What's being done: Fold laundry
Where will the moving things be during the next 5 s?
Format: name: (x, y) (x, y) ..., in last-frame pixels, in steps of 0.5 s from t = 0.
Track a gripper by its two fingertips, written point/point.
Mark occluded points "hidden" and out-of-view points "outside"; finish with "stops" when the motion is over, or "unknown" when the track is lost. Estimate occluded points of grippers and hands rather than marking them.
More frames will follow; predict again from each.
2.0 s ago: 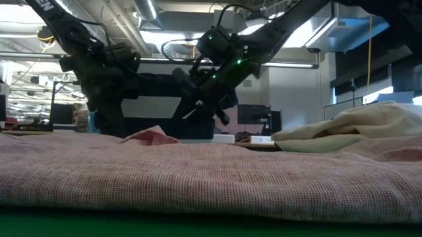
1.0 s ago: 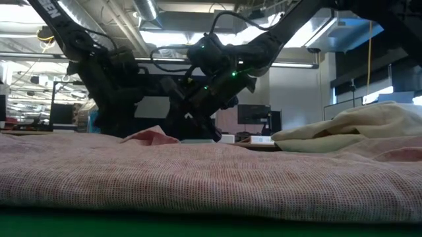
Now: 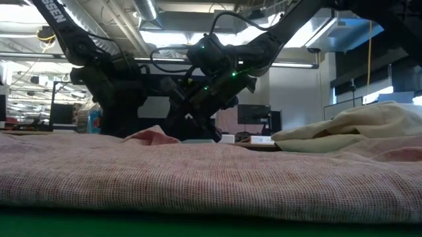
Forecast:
pink woven shirt: (208, 170) (208, 170) (208, 170) (207, 166) (205, 160) (203, 155) stops
left gripper: (128, 144)/(121, 141) (128, 143)/(125, 142) (128, 142)/(126, 141) (128, 132)/(126, 132) (127, 117)/(125, 117) (126, 106)/(123, 105) (126, 117)/(122, 112) (111, 119)/(104, 116) (94, 140)/(88, 136) (93, 142)/(88, 140) (73, 143)/(68, 141)
right gripper: (160, 132)/(179, 143) (160, 132)/(179, 143) (179, 131)/(191, 138) (195, 137)/(203, 139) (204, 144)/(212, 145) (204, 144)/(212, 145) (198, 137)/(205, 138) (176, 124)/(183, 127) (175, 138)/(181, 140) (186, 141)/(192, 143) (232, 146)/(240, 147)

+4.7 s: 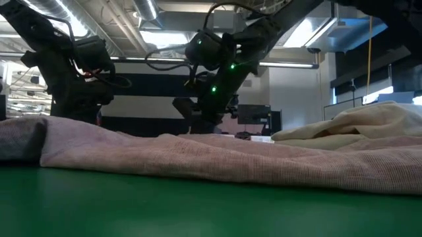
pink woven shirt: (206, 155) (206, 156) (205, 156) (206, 162) (208, 166) stops
left gripper: (92, 143)/(88, 141) (61, 143)/(55, 141) (29, 143)/(23, 141) (7, 136)/(4, 132) (2, 141)/(0, 137) (1, 133)/(0, 130) (72, 108)/(68, 104) (124, 132)/(117, 125) (133, 142)/(126, 134) (132, 143)/(125, 136) (132, 143)/(127, 138)
right gripper: (190, 143)/(196, 144) (260, 149)/(268, 149) (329, 154)/(340, 155) (394, 149)/(401, 150) (409, 156)/(418, 157) (403, 144)/(414, 145) (278, 84)/(286, 91) (227, 101)/(241, 110) (221, 122)/(234, 130) (209, 131)/(220, 142) (198, 138)/(214, 143)

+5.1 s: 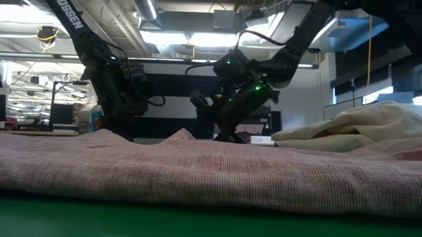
left gripper: (132, 143)/(127, 139) (134, 142)/(131, 141) (138, 115)/(136, 114) (120, 112)/(118, 111) (102, 108)/(99, 107) (90, 109)/(86, 109) (88, 116)/(79, 117) (88, 123)/(75, 125) (94, 135)/(85, 135) (113, 124)/(107, 122) (134, 92)/(129, 90)
right gripper: (196, 139)/(212, 143) (200, 142)/(206, 143) (193, 121)/(196, 123) (188, 113)/(191, 115) (183, 104)/(186, 107) (180, 104)/(184, 108) (180, 118)/(184, 121) (180, 131)/(185, 134) (178, 140)/(184, 143) (194, 117)/(200, 120) (272, 72)/(282, 88)

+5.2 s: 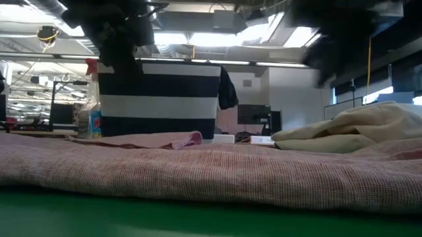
pink woven shirt: (208, 167) (208, 167) (208, 167) (208, 167) (212, 165) (222, 160) (224, 159) (225, 160) (227, 162) (240, 172) (241, 176)
left gripper: (138, 84)/(133, 82) (135, 127)/(131, 124) (139, 123)/(135, 121) (116, 140)/(111, 138) (110, 152)/(105, 151) (129, 142)/(124, 141) (144, 130)/(139, 128) (148, 143)/(143, 141) (134, 152)/(129, 149) (117, 111)/(111, 113) (119, 121)/(113, 121)
right gripper: (305, 63)/(319, 87) outside outside outside (421, 149)/(421, 151) (412, 137)/(415, 139) (396, 114)/(405, 116) (402, 129)/(412, 130) outside outside outside

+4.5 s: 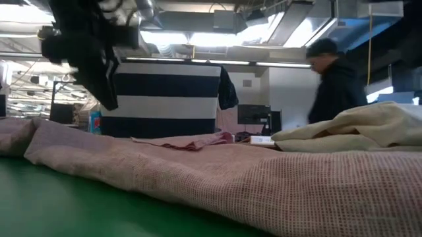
pink woven shirt: (241, 172) (241, 177) (241, 181) (241, 181) (241, 181) (241, 181) (257, 181) (271, 176) stops
left gripper: (116, 109)/(109, 111) (119, 122)/(113, 121) (121, 136)/(116, 132) (160, 84)/(155, 82) (161, 109)/(158, 110) (104, 148)/(98, 148) (126, 147)/(119, 146) (130, 134)/(124, 131) (161, 55)/(156, 53) outside outside
right gripper: outside outside outside (419, 120)/(421, 122) outside outside (378, 160)/(392, 161) (334, 137)/(348, 137) outside outside outside

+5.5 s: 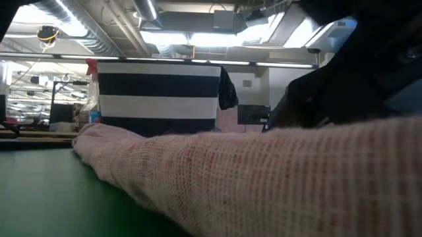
pink woven shirt: (274, 174) (274, 171) (273, 175) (274, 175) (274, 172) (278, 152) (284, 128) (261, 96) (234, 94) (204, 106) (178, 117)
right gripper: (262, 137)/(290, 148) (263, 128)/(286, 143) (295, 117)/(317, 132) (338, 98)/(360, 113) (361, 118)/(392, 123) outside outside outside outside (321, 54)/(325, 58) (257, 72)/(261, 75)

